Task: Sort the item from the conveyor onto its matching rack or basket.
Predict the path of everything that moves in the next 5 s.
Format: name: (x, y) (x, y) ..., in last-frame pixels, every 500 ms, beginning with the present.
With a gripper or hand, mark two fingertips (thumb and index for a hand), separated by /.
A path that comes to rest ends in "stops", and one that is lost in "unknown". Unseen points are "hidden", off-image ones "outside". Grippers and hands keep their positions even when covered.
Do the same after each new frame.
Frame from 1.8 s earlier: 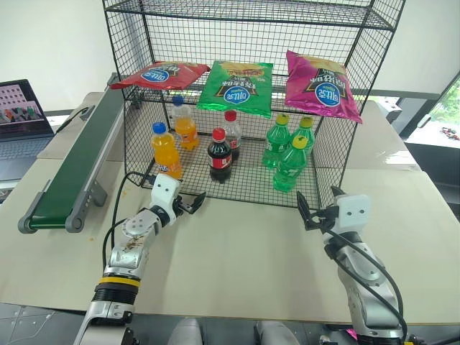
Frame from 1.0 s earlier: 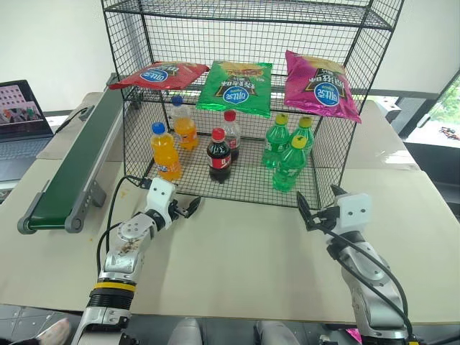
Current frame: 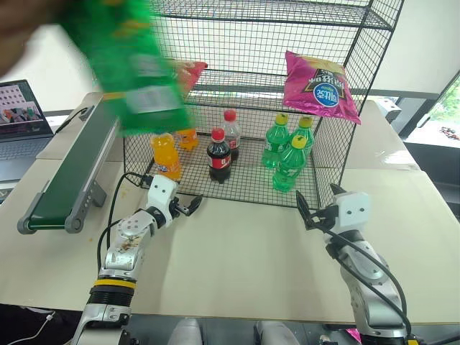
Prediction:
green chip bag: (129, 58) (80, 44) (113, 93) (93, 114) (85, 132) (75, 152) (60, 180) (45, 213) (92, 166) (156, 100) (228, 69)
left gripper: (203, 194)/(167, 185) (199, 190)/(162, 181) (200, 196)/(165, 185) (153, 196)/(132, 197) (84, 208)/(82, 221) (29, 218)/(43, 241) (27, 214)/(42, 234) (32, 212)/(34, 223) (93, 151)/(95, 160) (167, 69)/(170, 78) (238, 37)/(239, 48)
right gripper: (296, 190)/(331, 183) (294, 190)/(327, 183) (295, 192)/(328, 185) (256, 193)/(277, 169) (231, 205)/(240, 168) (210, 215)/(210, 167) (210, 215)/(209, 167) (208, 211)/(206, 164) (225, 182)/(236, 142) (246, 146)/(273, 113) (268, 120)/(310, 92)
human hand: (75, 0)/(72, 11) (65, 40)/(74, 50) (93, 94)/(101, 109) outside outside outside outside outside outside outside outside

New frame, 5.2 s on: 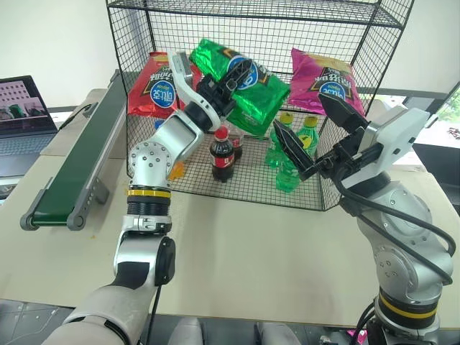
green chip bag: (241, 85) (226, 25) (246, 79) (221, 105) (253, 101) (257, 102) (261, 102) (257, 96) (249, 84) (248, 81) (253, 87)
red chip bag: (164, 86) (168, 81) (172, 80) (174, 80) (175, 79) (174, 79) (173, 78) (174, 77) (174, 75) stops
left gripper: (251, 60)/(250, 70) (229, 0)/(230, 3) (247, 80)/(247, 89) (217, 103)/(219, 111) (257, 105)/(255, 113) (257, 101)/(257, 110) (258, 96)/(258, 106) (250, 89)/(254, 99) (245, 65)/(252, 79) (245, 58)/(250, 73) (250, 67)/(247, 83)

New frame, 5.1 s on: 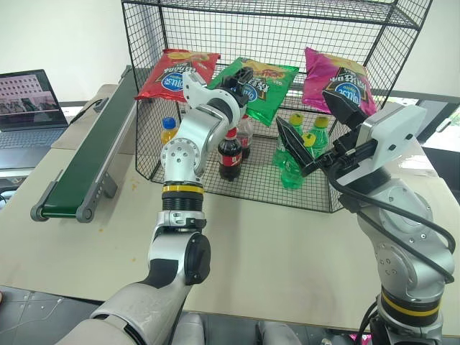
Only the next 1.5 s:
green chip bag: (254, 88) (250, 91) (245, 91) (246, 91)
left gripper: (251, 68)/(247, 85) (251, 86)/(238, 122) (210, 158)/(201, 165) (188, 197)/(155, 188)
right gripper: (277, 116)/(323, 90) (278, 138)/(319, 115) (281, 180)/(317, 163) (292, 208)/(326, 199)

